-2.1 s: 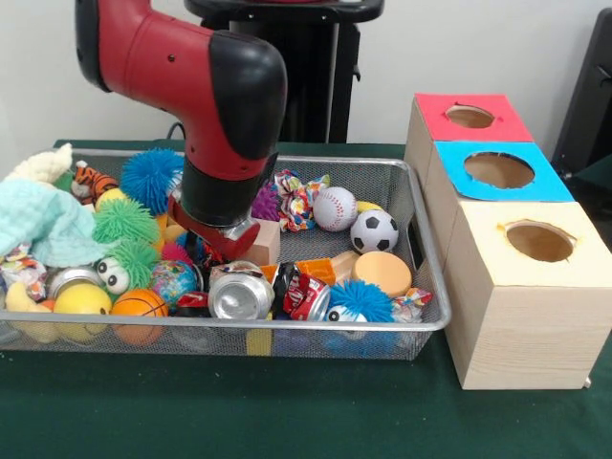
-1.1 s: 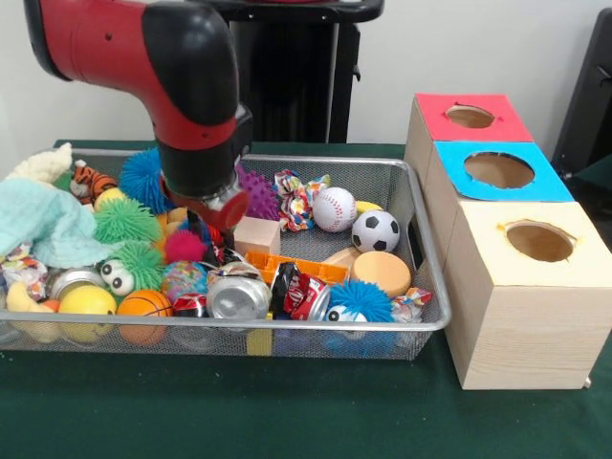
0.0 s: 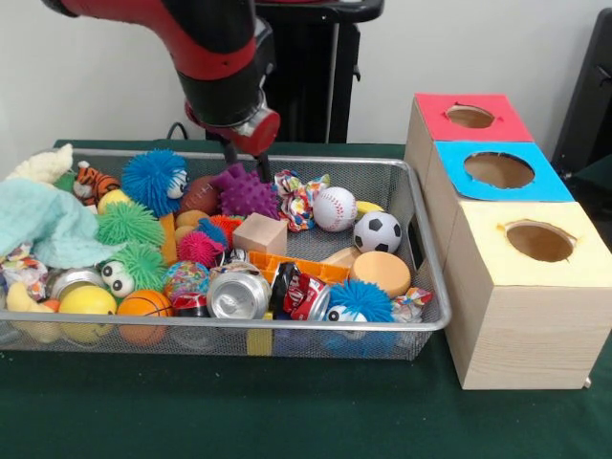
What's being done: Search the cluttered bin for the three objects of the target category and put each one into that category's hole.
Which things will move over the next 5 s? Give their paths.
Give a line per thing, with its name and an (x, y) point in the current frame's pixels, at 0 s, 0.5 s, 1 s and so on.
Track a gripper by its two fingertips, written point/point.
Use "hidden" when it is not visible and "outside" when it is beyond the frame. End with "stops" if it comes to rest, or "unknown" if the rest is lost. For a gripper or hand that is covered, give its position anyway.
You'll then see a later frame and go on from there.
gripper: (255, 177)/(230, 163) (297, 219)/(270, 207) (323, 241)/(294, 228) (338, 264)/(308, 251) (361, 302)/(329, 290) (356, 316)/(325, 303) (353, 324)/(322, 311) (342, 324)/(342, 324) (338, 318)/(338, 318) (339, 316)/(339, 316) (340, 301)/(340, 301)

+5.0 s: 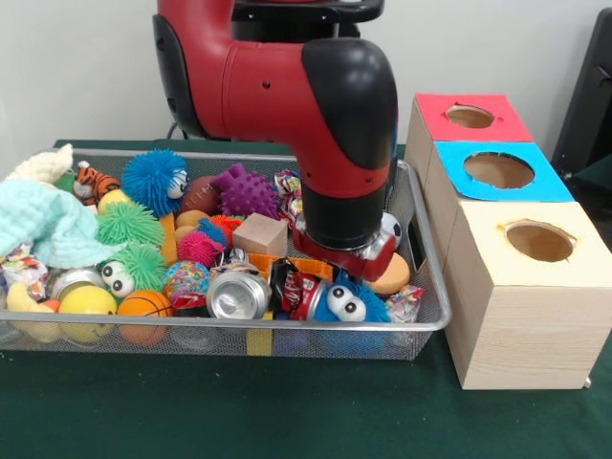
blue spiky ball with eyes: (352, 313) (331, 281) (310, 256) (280, 246) (236, 227) (208, 220) (185, 218) (186, 225) (192, 237) (199, 240) (202, 241)
crushed red soda can: (297, 292) (281, 275) (265, 266) (253, 262) (248, 254) (281, 264) (315, 270) stops
long orange toy brick: (296, 273) (290, 268) hidden hidden (269, 261) (265, 255) (267, 255) (269, 256) (273, 257) stops
wooden cube: (260, 237) (260, 237) (256, 236) (252, 236) hidden hidden (217, 234) (225, 234) (239, 233) (245, 232) (246, 231)
crushed black can: (230, 264) (230, 263) (228, 265) (224, 265) (218, 264) (211, 257) (203, 246) (215, 251) (233, 260) (240, 258) (242, 258)
crumpled colourful wrapper: (404, 308) (382, 304) stops
gripper: (340, 301)/(340, 301) (327, 264)/(327, 264) (309, 238)/(309, 238) (263, 232)/(263, 232) (213, 222)/(213, 222) (176, 219)/(176, 219) (162, 224)/(162, 224) (163, 225)/(163, 225) (178, 234)/(154, 222) (184, 236)/(159, 223) (187, 234)/(161, 221)

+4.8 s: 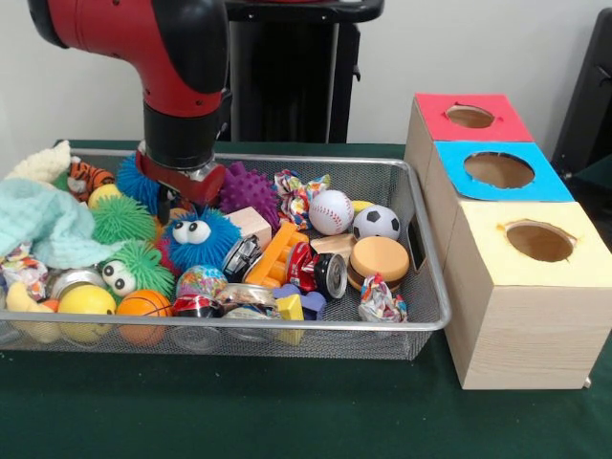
blue spiky ball with eyes: (201, 241) (203, 241) (203, 242) (200, 236) (214, 242) (217, 243) (217, 243) (217, 243) (219, 244) stops
blue spiky ball with eyes: (148, 183) (148, 183) (148, 183) (146, 180) (137, 167) (133, 163) (134, 168) (149, 180) (158, 190) stops
wooden cube: (246, 231) (247, 231) (247, 231) (248, 232) (254, 232) stops
crushed black can: (242, 258) (243, 257) (243, 257) (242, 259) (245, 265) (246, 267) (246, 267) (246, 267) (247, 269) (249, 272) (251, 273)
gripper: (186, 235)/(161, 222) (188, 233)/(163, 220) (187, 233)/(162, 219) (171, 211)/(148, 196) (131, 165)/(113, 149) (128, 155)/(111, 140) (129, 167)/(112, 153) (148, 196)/(129, 183) (199, 215)/(179, 202) (216, 221)/(193, 208) (182, 209)/(161, 195)

